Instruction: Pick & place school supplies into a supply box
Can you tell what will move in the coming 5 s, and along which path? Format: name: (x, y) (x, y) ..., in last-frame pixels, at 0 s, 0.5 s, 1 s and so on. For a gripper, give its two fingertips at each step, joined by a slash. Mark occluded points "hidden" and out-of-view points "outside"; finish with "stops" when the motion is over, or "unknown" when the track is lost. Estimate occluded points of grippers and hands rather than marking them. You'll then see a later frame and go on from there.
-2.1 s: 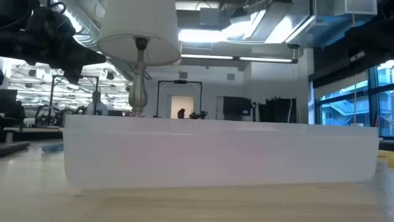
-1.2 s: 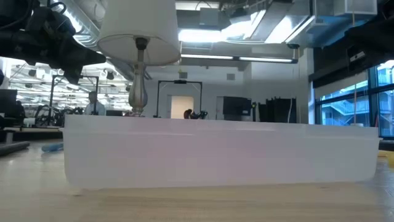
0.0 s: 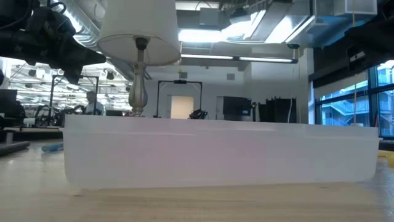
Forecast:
robot's left gripper: (106, 59)/(106, 59) (106, 59)/(106, 59) (106, 59)/(106, 59) (107, 59)/(107, 59) (108, 51)/(108, 50) (108, 50)/(107, 49) (109, 56)/(107, 43) (108, 47)/(103, 31) (111, 38)/(107, 24) (116, 45)/(115, 29) (102, 91)/(109, 83)
robot's right gripper: (351, 23)/(348, 26) (351, 23)/(348, 26) (345, 26)/(342, 28) (349, 22)/(339, 32) stops

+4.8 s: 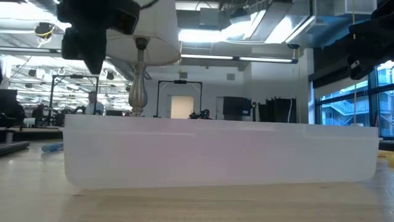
robot's left gripper: (99, 76)/(103, 64) (128, 104)/(140, 100) (134, 104)/(146, 101) (144, 102)/(161, 97) (139, 132)/(155, 130) (141, 138)/(154, 137) (140, 145)/(151, 145) (142, 146)/(147, 146) (145, 140)/(149, 140) (176, 95)/(179, 93) outside

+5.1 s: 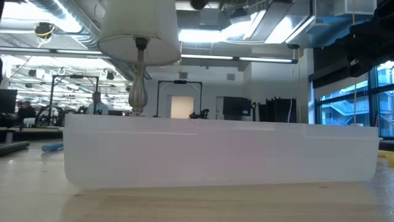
robot's left gripper: outside (283, 76)/(288, 71) (239, 144)/(242, 142) (233, 143)/(236, 143) (232, 143)/(238, 143) (262, 85)/(269, 77) (261, 19)/(267, 8) (257, 21)/(263, 11) stops
robot's right gripper: (353, 21)/(338, 34) (354, 20)/(339, 33) outside/(363, 21) outside/(363, 21) outside/(363, 21) outside outside outside/(379, 91) outside/(367, 101) outside/(368, 149) outside/(386, 160)

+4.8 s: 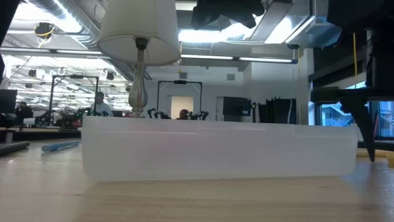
yellow marker: (392, 160) (393, 160) (363, 74) (251, 38) (208, 85) hidden hidden hidden hidden hidden hidden
robot's left gripper: (254, 23)/(260, 12) (254, 21)/(261, 11) (235, 13)/outside outside outside outside outside outside outside outside outside
robot's right gripper: outside/(374, 158) outside/(393, 158) (393, 95)/(377, 96) (268, 46)/(260, 49) (245, 94)/(237, 98) (245, 118)/(239, 122) (263, 145)/(256, 147) (264, 145)/(256, 147) (246, 113)/(235, 120) (254, 35)/(242, 49) (274, 31)/(271, 42)

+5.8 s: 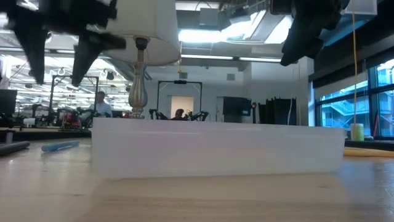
light blue marker: (60, 146) (60, 146) (60, 146) (60, 146) (54, 147) (56, 143) (68, 109) (133, 88) (188, 107) (243, 126) (244, 123)
robot's left gripper: (76, 90)/(44, 88) (73, 128)/(43, 128) (71, 143)/(38, 144) (67, 152)/(39, 153) (61, 154)/(49, 154) (62, 150)/(57, 150) (85, 110)/(81, 109) outside (270, 66)/(272, 63) (248, 127)/(250, 126) (249, 124)/(253, 121)
robot's right gripper: (284, 45)/(283, 57) (285, 43)/(285, 55) (287, 42)/(286, 54) (286, 42)/(286, 54) (286, 42)/(286, 54) (287, 42)/(286, 54) (287, 42)/(286, 55) (311, 71)/(310, 77) (334, 75)/(329, 79) stops

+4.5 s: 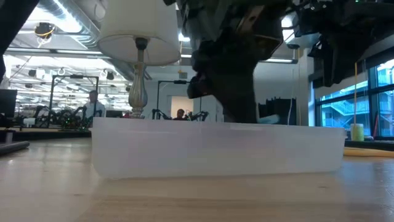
robot's left gripper: (248, 127)/(250, 126) (249, 124)/(253, 121) (248, 124)/(254, 119) (246, 49)/(252, 39) outside outside outside stops
robot's right gripper: (336, 76)/(329, 79) (337, 76)/(328, 79) (337, 76)/(328, 79) (338, 76)/(326, 79) (274, 53)/(264, 54) (222, 90)/(218, 90) (211, 111)/(205, 109) (215, 129)/(210, 127) (212, 134)/(206, 132) (214, 141)/(211, 139) (226, 143)/(225, 143)

